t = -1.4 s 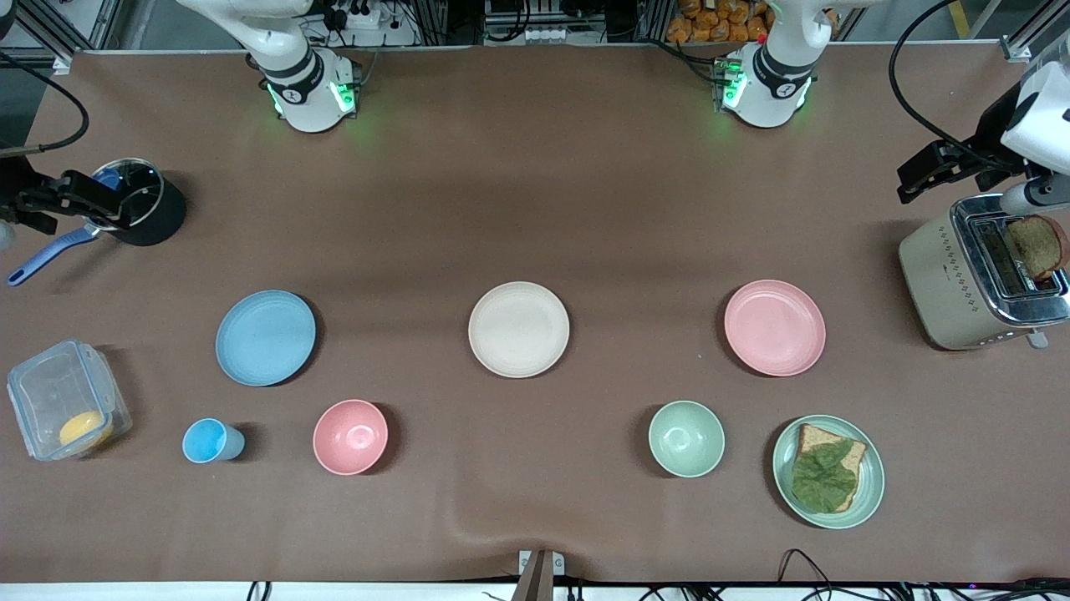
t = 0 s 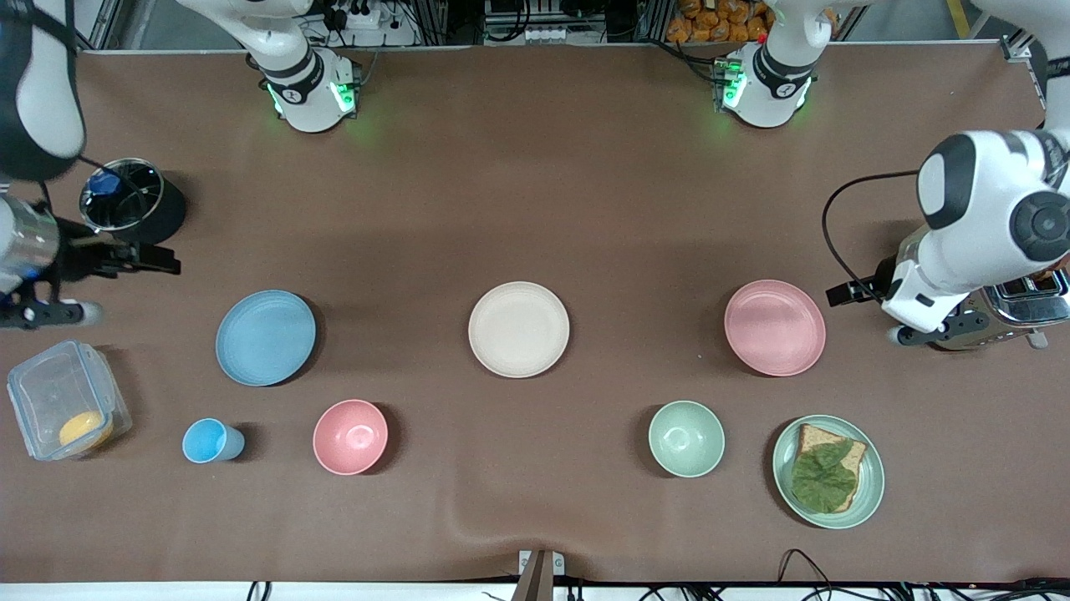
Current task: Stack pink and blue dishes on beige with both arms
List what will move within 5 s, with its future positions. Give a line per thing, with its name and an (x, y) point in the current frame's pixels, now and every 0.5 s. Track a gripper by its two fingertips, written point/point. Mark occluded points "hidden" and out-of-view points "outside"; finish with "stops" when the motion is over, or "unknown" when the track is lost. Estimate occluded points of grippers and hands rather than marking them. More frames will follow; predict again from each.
pink plate: (774, 327) (774, 327) (774, 327) (774, 327) (774, 327) (763, 336) (695, 322) (584, 306) (536, 318) (521, 323) (517, 325)
blue plate: (266, 337) (266, 337) (266, 337) (266, 337) (266, 337) (266, 339) (250, 327) (263, 311) (283, 306) (325, 314) (355, 320)
robot's left gripper: (833, 302)/(882, 291) (826, 325)/(867, 314) (818, 326)/(849, 317) (810, 327)/(838, 319) (813, 327)/(823, 324) (811, 327)/(813, 327) (740, 312)/(742, 312) (628, 292)/(630, 292) (581, 310)/(583, 310) (563, 314)/(565, 314) (558, 316)/(560, 316)
robot's right gripper: (117, 270)/(175, 266) (147, 296)/(198, 295) (193, 323)/(237, 325) (201, 326)/(241, 330) (217, 329)/(240, 332) (223, 333)/(227, 333) (201, 324)/(204, 324) (208, 308)/(210, 308) (236, 301)/(238, 301) (270, 302)/(271, 302) (308, 306)/(310, 307)

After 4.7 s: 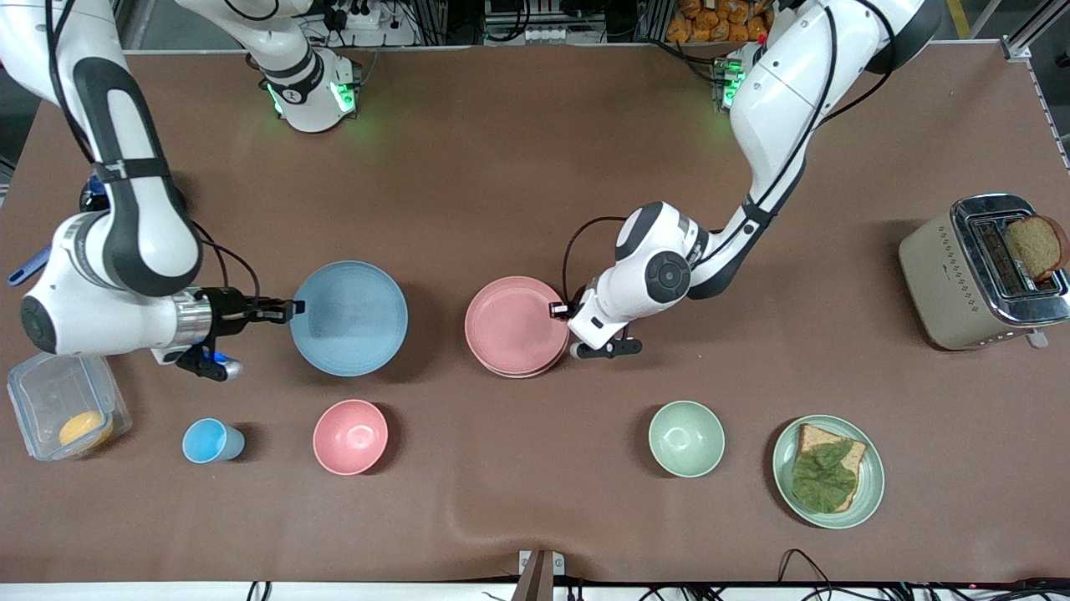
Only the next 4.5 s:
blue plate: (348, 319) (362, 321) (399, 320) (449, 317) (499, 314) (514, 321) stops
robot's left gripper: (560, 316)/(562, 316) (555, 318)/(564, 318) (557, 324)/(596, 323) (718, 315)/(776, 314) (823, 273)/(889, 275) (858, 237)/(927, 237) (871, 215)/(941, 208) (869, 198)/(938, 189) (891, 196)/(960, 187) (889, 190)/(958, 180)
robot's right gripper: (301, 305)/(303, 305) (313, 307)/(315, 307) (351, 305)/(353, 305) (434, 295)/(436, 296) (460, 293)/(462, 294) (468, 298)/(470, 299) (430, 302)/(455, 312) (249, 304)/(292, 310) (144, 274)/(202, 266) (87, 241)/(156, 231)

